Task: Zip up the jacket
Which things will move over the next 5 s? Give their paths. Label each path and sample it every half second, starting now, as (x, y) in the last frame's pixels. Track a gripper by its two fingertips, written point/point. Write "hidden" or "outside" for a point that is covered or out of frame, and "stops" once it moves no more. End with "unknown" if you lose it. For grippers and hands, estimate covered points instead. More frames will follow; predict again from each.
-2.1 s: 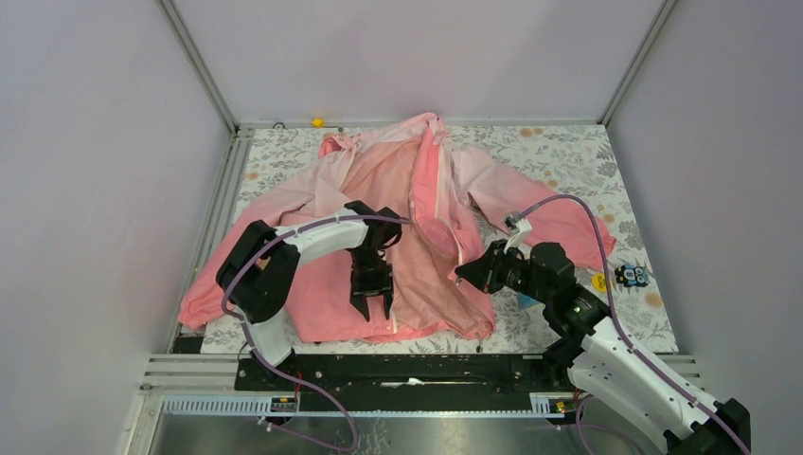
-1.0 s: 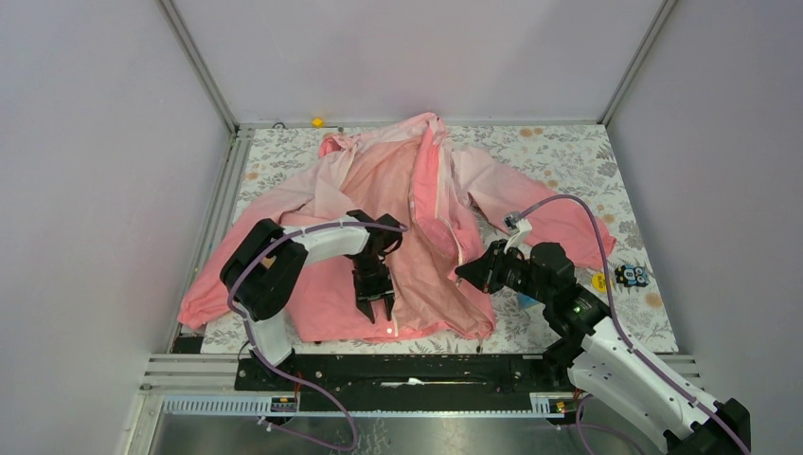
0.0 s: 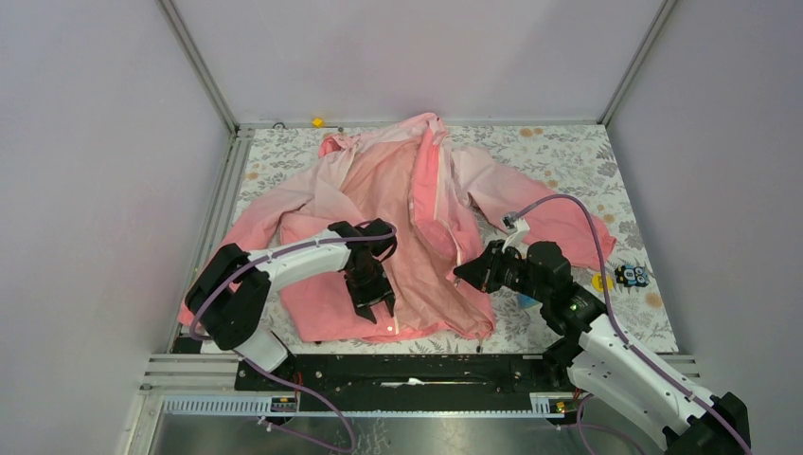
robot's left gripper: (376, 321)/(391, 315) (378, 323)/(395, 316) (386, 321)/(388, 320) (386, 304)/(387, 303) (374, 256)/(375, 255) (379, 235)/(380, 235) (398, 238)/(399, 238) stops
robot's right gripper: (455, 270)/(455, 270) (454, 270)/(455, 270) (454, 271)/(454, 271) (452, 267)/(452, 267) (426, 260)/(426, 260) (416, 246)/(416, 246) (418, 241)/(418, 241) stops

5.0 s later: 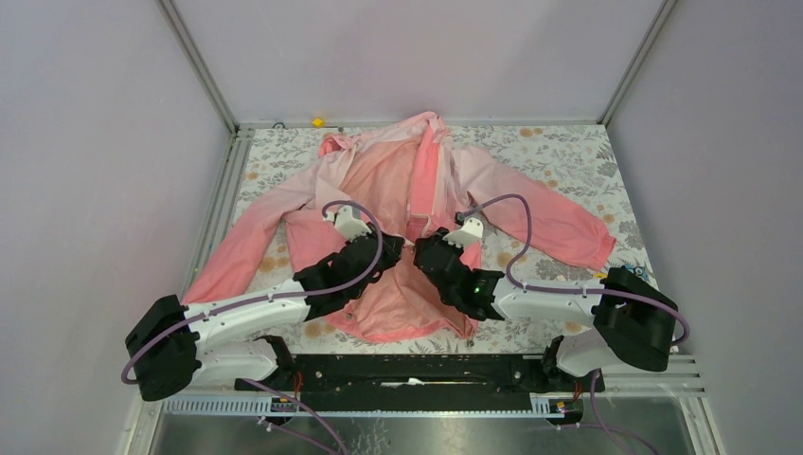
robot's left gripper: (401, 239)/(401, 238) (400, 239)/(401, 239) (399, 240)/(400, 240) (400, 240)/(401, 240) (400, 241)/(401, 240) (401, 241)/(401, 240) (402, 242)/(403, 241) (406, 242)/(407, 241) (409, 244)/(410, 244) (390, 249)/(416, 240) (387, 262)/(403, 254)

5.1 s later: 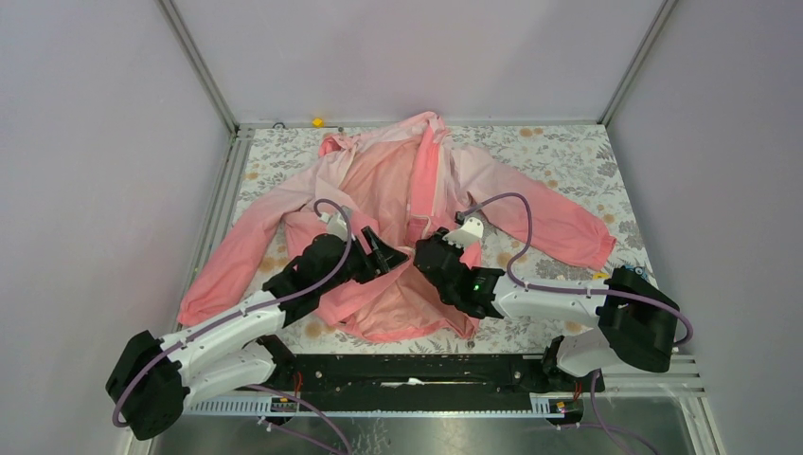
robot's left gripper: (389, 263)/(406, 255) (395, 268)/(411, 264) (403, 265)/(406, 264) (411, 266)/(413, 266) (414, 269)/(415, 269) (420, 296)/(421, 297) (421, 308)/(422, 309) (413, 318)/(414, 318) stops
robot's right gripper: (420, 241)/(420, 241) (418, 243)/(418, 243) (417, 245)/(418, 245) (418, 246)/(418, 246) (421, 255)/(421, 255) (429, 276)/(429, 276) (428, 289)/(429, 289) (416, 299)/(434, 293) (427, 313)/(437, 310) (422, 308)/(433, 306) (416, 306)/(427, 305)

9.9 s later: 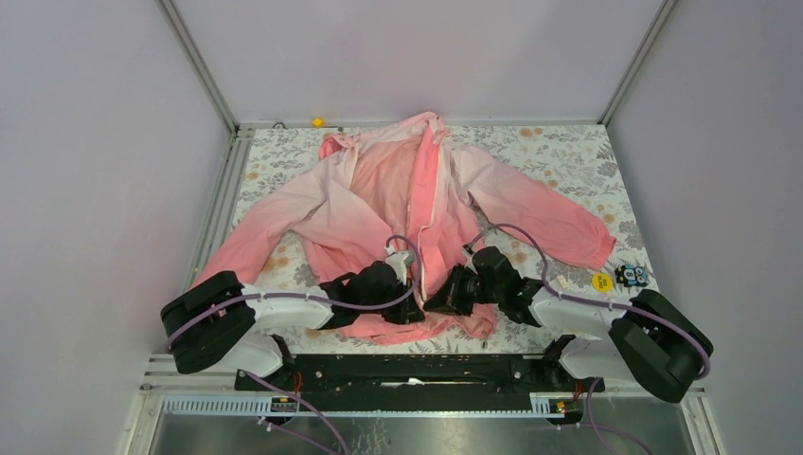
robot's left gripper: (423, 317)/(424, 318) (427, 315)/(428, 316) (411, 312)/(422, 315) (408, 285)/(432, 288) (415, 287)/(420, 287) (414, 327)/(416, 327) (409, 346)/(411, 346) (405, 350)/(407, 350) (420, 358)/(422, 359) (430, 364)/(432, 365) (435, 352)/(437, 353)
robot's right gripper: (424, 306)/(424, 306) (421, 283)/(421, 283) (419, 261)/(419, 261) (410, 257)/(410, 257) (412, 255)/(412, 255) (402, 270)/(402, 270) (385, 248)/(385, 248) (369, 187)/(369, 187) (373, 159)/(373, 159) (385, 124)/(385, 124) (393, 115)/(394, 116)

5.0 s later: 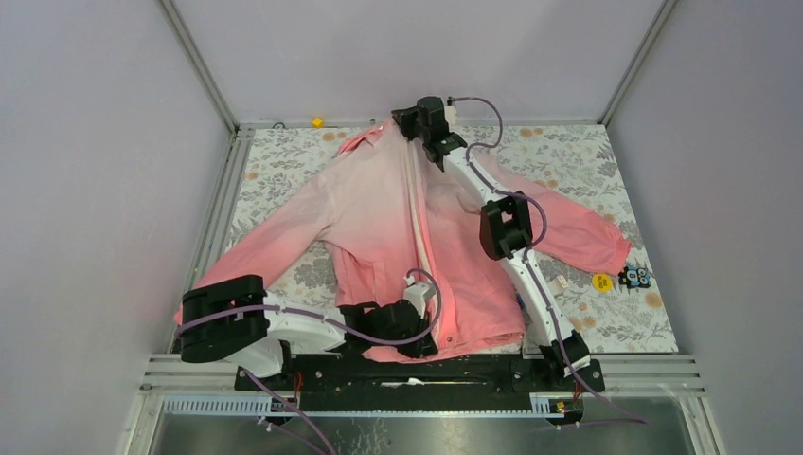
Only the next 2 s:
robot's left gripper: (434, 350)/(436, 351) (410, 338)/(436, 346) (390, 269)/(422, 284) (297, 171)/(327, 188) unknown
robot's right gripper: (394, 110)/(395, 114) (412, 88)/(427, 113) (463, 181)/(499, 185) (611, 205)/(649, 201) unknown

